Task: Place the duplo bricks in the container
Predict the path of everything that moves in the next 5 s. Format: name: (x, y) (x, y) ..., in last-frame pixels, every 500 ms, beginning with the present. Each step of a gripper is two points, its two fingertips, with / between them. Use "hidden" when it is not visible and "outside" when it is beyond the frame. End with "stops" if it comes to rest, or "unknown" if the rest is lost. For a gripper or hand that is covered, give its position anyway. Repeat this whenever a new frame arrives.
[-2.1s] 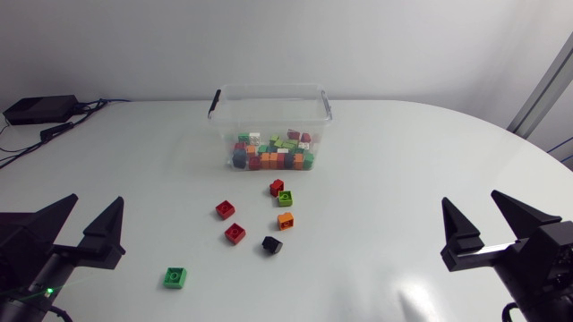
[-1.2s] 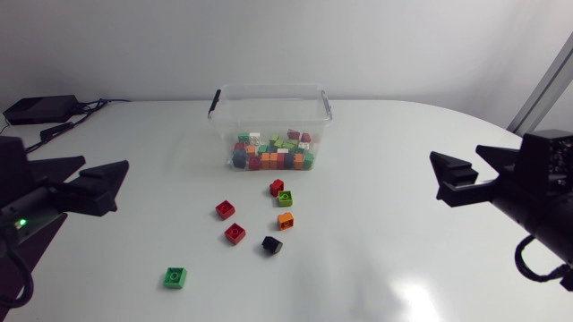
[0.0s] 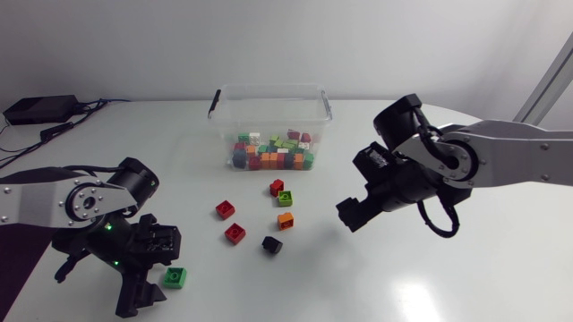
green duplo brick: (175, 277) (181, 286) (189, 245) (197, 204) (210, 146) (232, 112) (255, 140) (265, 147) stops
orange duplo brick: (285, 221) (285, 221) (285, 221) (285, 221) (286, 221) (294, 197) (304, 163) hidden (287, 111) (276, 140) (276, 140)
robot's left gripper: (170, 268)/(163, 306) (183, 283)/(178, 305) (191, 285)/(187, 302) (191, 246)/(189, 262) (212, 140)/(216, 154) (232, 94)/(240, 103) (227, 77)/(250, 92) (185, 104)/(212, 126) (212, 183)/(228, 209) (218, 206)/(232, 226) (222, 212)/(229, 222)
robot's right gripper: (338, 224)/(368, 205) (303, 241)/(324, 213) (281, 223)/(308, 202) (278, 231)/(306, 214) (280, 228)/(296, 219) (289, 211)/(300, 205) (295, 136)/(308, 131) (294, 87)/(307, 84) (276, 100)/(302, 92) (284, 126)/(320, 111) (277, 196)/(302, 169)

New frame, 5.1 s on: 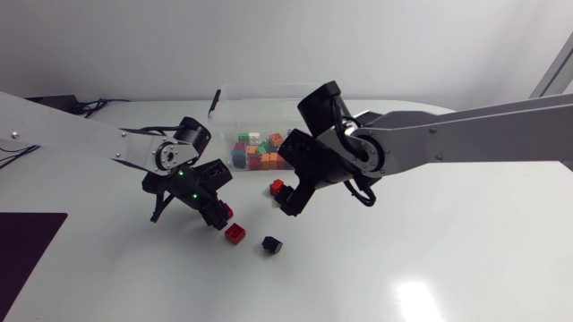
red duplo brick: (225, 211) (225, 191) (238, 174) (252, 157) (265, 140) stops
lime green duplo brick: hidden (285, 198) (288, 178) (291, 159) (295, 140) (286, 138) (277, 136) (272, 144) stops
red duplo brick: (235, 233) (235, 233) (235, 233) (235, 233) (235, 233) (235, 233) (235, 233) hidden (228, 224) (214, 187) (216, 145)
robot's left gripper: (221, 214)/(227, 223) (221, 194)/(227, 204) (222, 117)/(231, 125) (239, 93)/(249, 99) (242, 95)/(263, 106) (206, 111)/(231, 133) (220, 193)/(237, 224) (223, 224)/(238, 251) (230, 228)/(238, 241) (211, 192)/(219, 202) (199, 148)/(208, 157)
robot's right gripper: (279, 204)/(301, 175) (290, 214)/(299, 187) (282, 214)/(287, 193) (292, 208)/(294, 199) (293, 154)/(298, 145) (279, 87)/(287, 80) (270, 104)/(283, 94) (276, 119)/(300, 99) (285, 216)/(302, 182) (267, 254)/(282, 218) (267, 259)/(278, 231)

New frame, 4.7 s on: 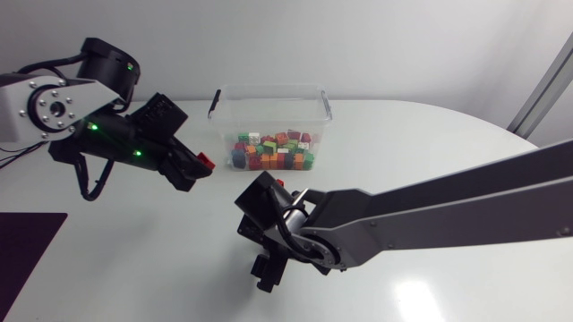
red duplo brick: (204, 163) (224, 134) (243, 104) (250, 123) (252, 141) (252, 141) hidden hidden hidden hidden (252, 141)
black duplo brick: hidden hidden hidden hidden (304, 80) (299, 108) (306, 150) stops
red duplo brick: (277, 188) (277, 188) (277, 188) (277, 188) (277, 188) (277, 188) (277, 188) (278, 189) (275, 166) (264, 106) (255, 63)
robot's left gripper: (203, 169)/(211, 179) (204, 128)/(213, 136) (240, 105)/(249, 111) (250, 98)/(269, 110) (222, 86)/(250, 105) (228, 147)/(252, 173) (258, 175)/(280, 197) (265, 183)/(284, 199) (273, 193)/(281, 200) (266, 133)/(275, 139) (251, 73)/(261, 78)
robot's right gripper: (265, 260)/(279, 225) (270, 254)/(277, 237) (295, 214)/(301, 205) (305, 121)/(312, 113) (299, 89)/(306, 84) (278, 103)/(294, 94) (307, 84)/(339, 68) (350, 120)/(385, 101) (381, 136)/(423, 114) (411, 152)/(458, 128) (441, 154)/(497, 133)

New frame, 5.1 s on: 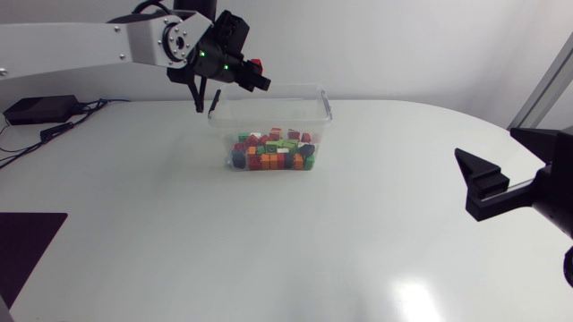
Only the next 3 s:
red duplo brick: (255, 67) (268, 137) stops
robot's left gripper: (251, 77)/(261, 83) (228, 82)/(256, 95) (141, 51)/(182, 65) (83, 73)/(134, 88) (72, 117)/(122, 128) (66, 160)/(116, 167) (73, 195)/(120, 199)
robot's right gripper: (447, 158)/(504, 137) (472, 167)/(538, 147) (478, 178)/(547, 160) (473, 189)/(540, 174) (461, 199)/(523, 185) (453, 202)/(511, 192) (447, 201)/(498, 199)

